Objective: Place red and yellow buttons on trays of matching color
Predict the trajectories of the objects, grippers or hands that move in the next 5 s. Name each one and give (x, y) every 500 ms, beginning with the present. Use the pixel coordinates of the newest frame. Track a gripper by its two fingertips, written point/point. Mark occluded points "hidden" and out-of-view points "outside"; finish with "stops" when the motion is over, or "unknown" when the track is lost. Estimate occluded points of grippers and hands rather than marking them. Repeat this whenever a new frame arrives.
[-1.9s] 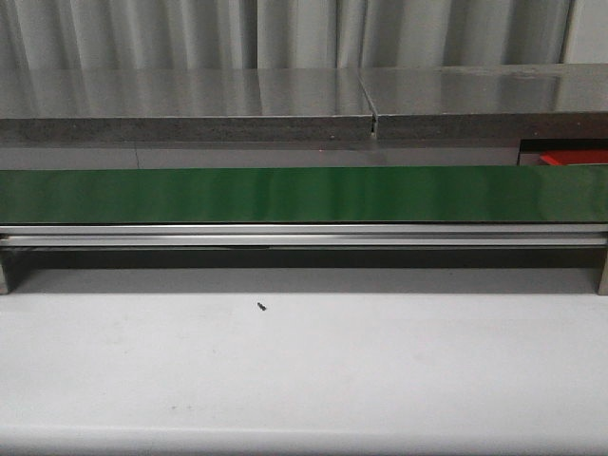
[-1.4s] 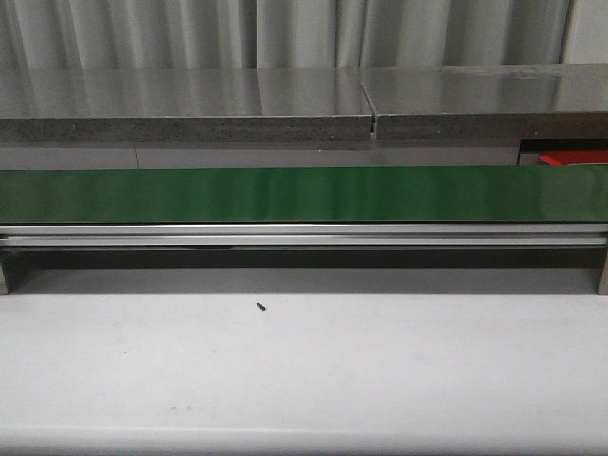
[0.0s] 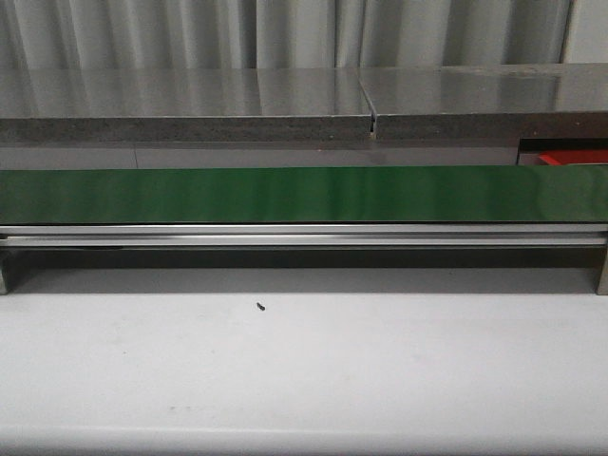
red push button: hidden hidden hidden hidden hidden hidden hidden hidden hidden (4, 176) (22, 164)

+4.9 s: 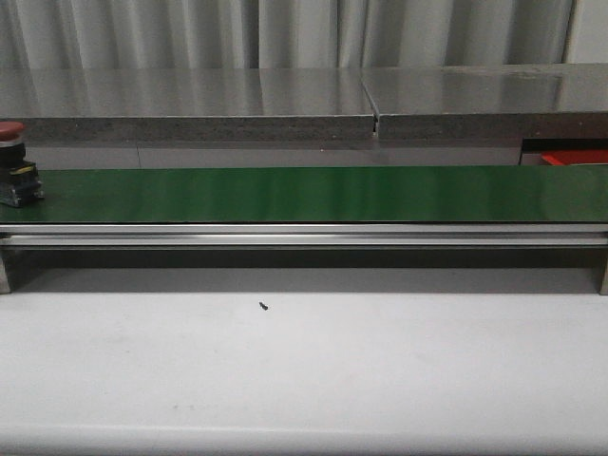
red push button: (16, 164) (44, 163) (79, 163) (114, 163) (151, 163) (183, 163) (217, 162) (253, 162) (289, 162) (326, 162) (358, 162)
yellow push button: hidden hidden hidden hidden hidden hidden hidden (8, 170) (30, 162) (63, 162) (93, 162)

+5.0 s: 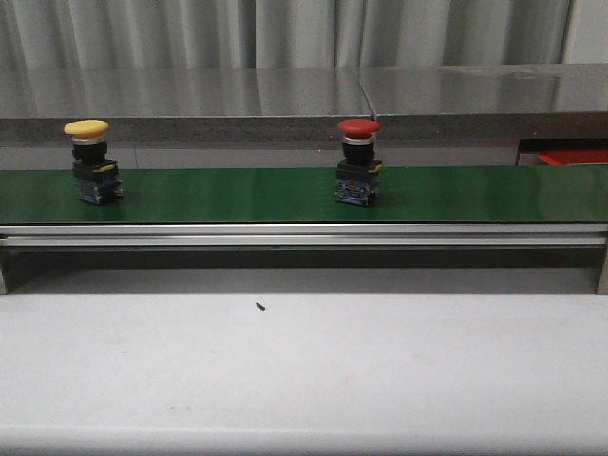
red push button: (358, 162) (394, 162) (432, 161) (470, 161) (508, 161) (567, 155) hidden hidden hidden hidden hidden
yellow push button: (93, 162) (127, 162) (163, 161) (199, 161) (233, 161) (269, 161) (306, 160) (342, 160) (378, 159) (409, 159) (447, 159)
robot's right gripper: outside outside outside (600, 84)/outside (502, 127)/(569, 123) (551, 146)/(588, 144) outside outside outside outside outside

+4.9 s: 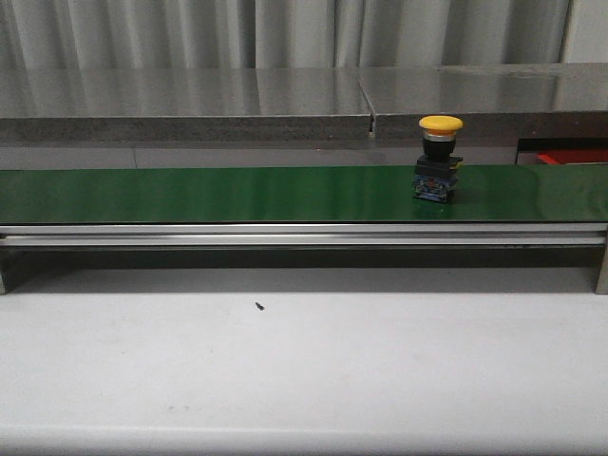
yellow push button: (439, 159) (479, 159) (519, 158) (551, 159) hidden hidden hidden hidden hidden hidden hidden
robot's right gripper: outside (606, 111)/outside (519, 128)/(565, 124) (548, 142)/(579, 140) outside outside outside outside outside outside outside

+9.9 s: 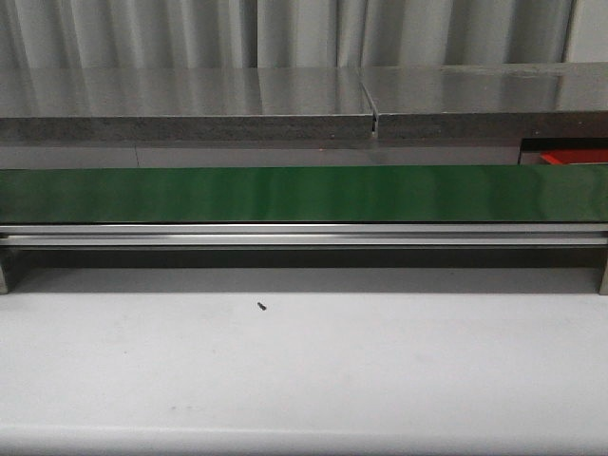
red push button: hidden hidden (19, 160) (48, 160) (79, 160) (114, 160) (151, 159) (188, 159) (223, 159) (258, 159) (293, 159)

